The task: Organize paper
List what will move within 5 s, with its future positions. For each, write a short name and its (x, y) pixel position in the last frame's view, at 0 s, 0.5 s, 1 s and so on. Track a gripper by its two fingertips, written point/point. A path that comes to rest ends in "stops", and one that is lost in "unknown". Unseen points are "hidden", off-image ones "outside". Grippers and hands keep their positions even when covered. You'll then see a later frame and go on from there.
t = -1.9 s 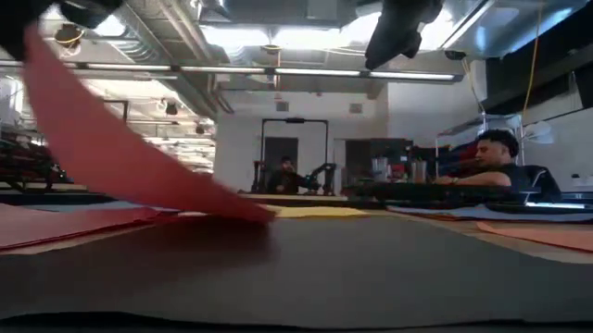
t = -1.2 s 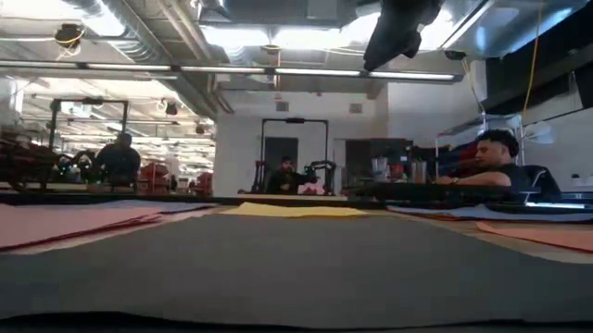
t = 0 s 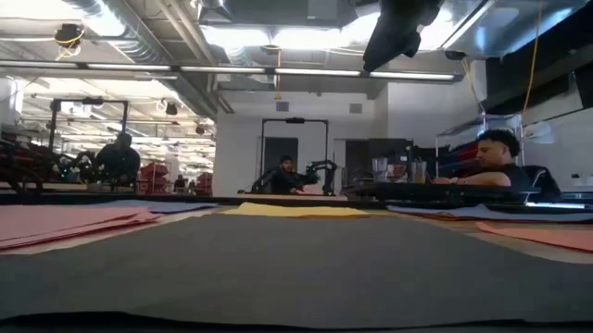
left gripper: outside outside outside outside outside (187, 160)/(191, 157) (182, 183)/(187, 181) (174, 222)/(181, 220) (133, 226)/(142, 224) (177, 155)/(182, 153) (206, 135)/(210, 130)
right gripper: (368, 72)/(363, 68) (368, 72)/(363, 68) (369, 73)/(365, 69) (369, 73)/(366, 69) (377, 77)/(372, 74) (388, 84)/(383, 81) (394, 88)/(389, 85) (397, 90)/(391, 87) (398, 90)/(393, 87) (409, 99)/(403, 95) (424, 144)/(419, 140)

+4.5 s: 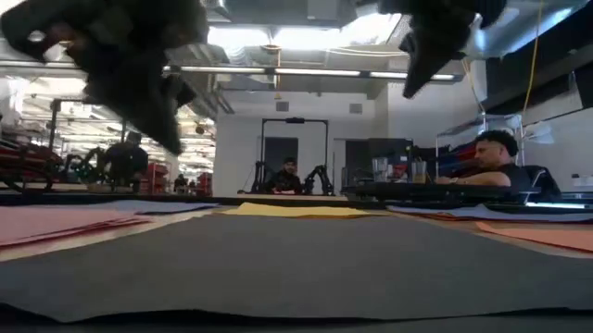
blue paper sheet: (491, 213) (491, 213) (491, 213) (491, 213) (491, 213) (491, 213) (468, 208) (431, 199) (393, 190) (346, 176) (316, 184)
left gripper: (177, 155)/(182, 153) (206, 135)/(210, 130) (234, 115)/(238, 107) (256, 100)/(259, 90) (255, 103)/(258, 93) (254, 106)/(258, 95) (254, 97)/(257, 86) (253, 80)/(257, 70) (253, 64)/(256, 54) (252, 33)/(254, 23) (252, 7)/(254, 1)
right gripper: (409, 99)/(403, 95) (424, 144)/(419, 140) (440, 188)/(434, 185) (450, 219)/(444, 216) (434, 196)/(428, 193) (435, 203)/(430, 201) (417, 200)/(412, 197) (376, 174)/(372, 171) (336, 149)/(332, 145) (286, 125)/(283, 120) (253, 114)/(250, 109)

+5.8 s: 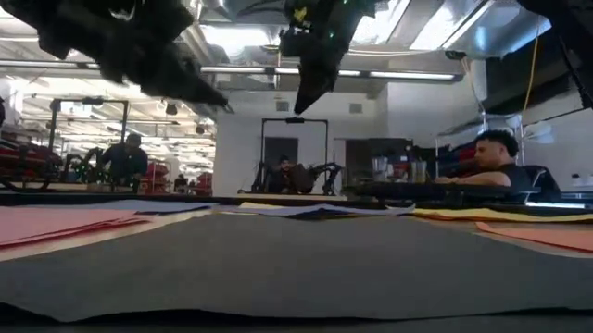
blue paper sheet: (315, 209) (315, 209) (315, 209) (315, 209) (315, 209) (309, 205) (268, 188) (211, 173) (190, 182) (198, 191) (207, 200)
left gripper: (225, 106)/(228, 100) (221, 141)/(225, 132) (214, 178)/(221, 166) (202, 212)/(211, 200) (209, 212)/(216, 202) (207, 201)/(212, 198) (195, 147)/(199, 145) (166, 106)/(169, 105) (113, 103)/(118, 101) (158, 97)/(162, 94) (203, 91)/(207, 86)
right gripper: (298, 115)/(295, 112) (333, 131)/(329, 128) (363, 147)/(359, 144) (371, 160)/(367, 156) (368, 159)/(364, 155) (365, 157)/(361, 154) (364, 157)/(361, 154) (364, 156)/(361, 153) (364, 156)/(361, 153) (349, 170)/(344, 165) (333, 183)/(326, 177)

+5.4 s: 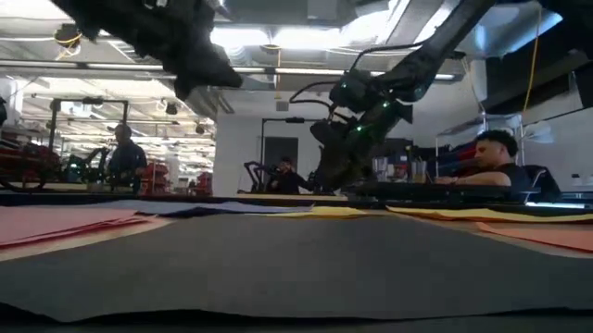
blue paper sheet: (213, 207) (213, 207) (213, 207) (213, 207) (213, 207) (204, 204) (188, 202) (182, 202) (191, 197) (179, 204) (175, 206)
left gripper: (239, 87)/(243, 80) (234, 100)/(239, 92) (230, 113)/(236, 103) (227, 121)/(233, 110) (228, 118)/(233, 109) (229, 103)/(231, 96) (226, 83)/(229, 76) (223, 68)/(228, 63) (205, 102)/(209, 97) (198, 169)/(203, 166) (201, 198)/(206, 195)
right gripper: (321, 194)/(312, 187) (319, 200)/(310, 193) (318, 206)/(307, 199) (316, 208)/(307, 203) (309, 202)/(305, 199) (287, 180)/(284, 176) (256, 158)/(252, 153) (241, 160)/(238, 156) (238, 156)/(235, 151) (237, 154)/(231, 147) (244, 146)/(239, 140)

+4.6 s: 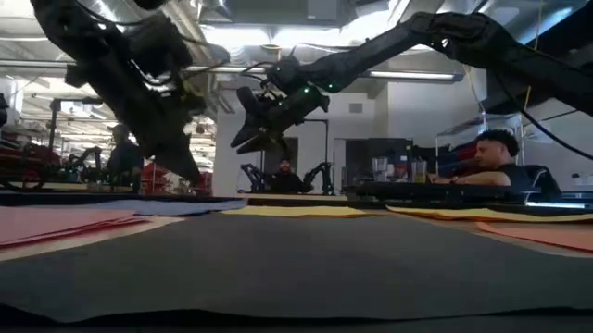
blue paper sheet: (175, 206) (175, 206) (169, 206) (161, 204) (161, 204) (155, 203) stops
left gripper: (197, 184)/(202, 180) (202, 201)/(207, 198) (198, 206)/(203, 204) (203, 188)/(208, 184) (210, 206)/(215, 203) (197, 212)/(203, 208) (207, 168)/(212, 164) (216, 122)/(220, 117) (216, 92)/(219, 85) (216, 87)/(218, 79) (216, 94)/(219, 87)
right gripper: (237, 154)/(231, 146) (245, 144)/(241, 139) (258, 131)/(255, 126) (272, 117)/(269, 113) (274, 116)/(271, 112) (274, 116)/(271, 112) (287, 111)/(283, 107) (295, 102)/(292, 99) (325, 104)/(322, 100) (375, 124)/(371, 120) (401, 147)/(396, 143)

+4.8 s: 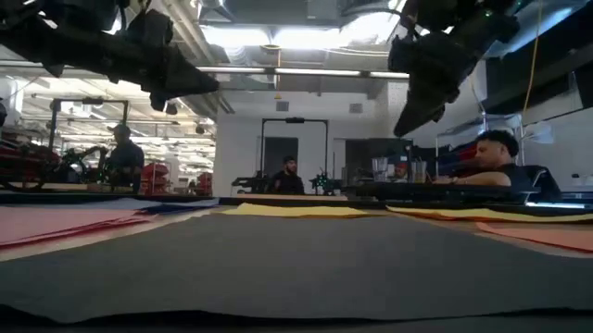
yellow paper sheet: (489, 214) (489, 214) (489, 214) (488, 213) (477, 212) (448, 208) (388, 195) (334, 184) (302, 184) (283, 189) (288, 201)
left gripper: (217, 91)/(220, 83) (215, 99)/(218, 93) stops
right gripper: (398, 138)/(394, 133) (406, 162)/(400, 157) (424, 191)/(419, 187) (439, 215)/(434, 212) (433, 216)/(427, 214) (404, 190)/(398, 188) (358, 156)/(353, 153) (314, 129)/(309, 125) (275, 130)/(272, 126) (259, 138)/(255, 133) (266, 138)/(260, 132)

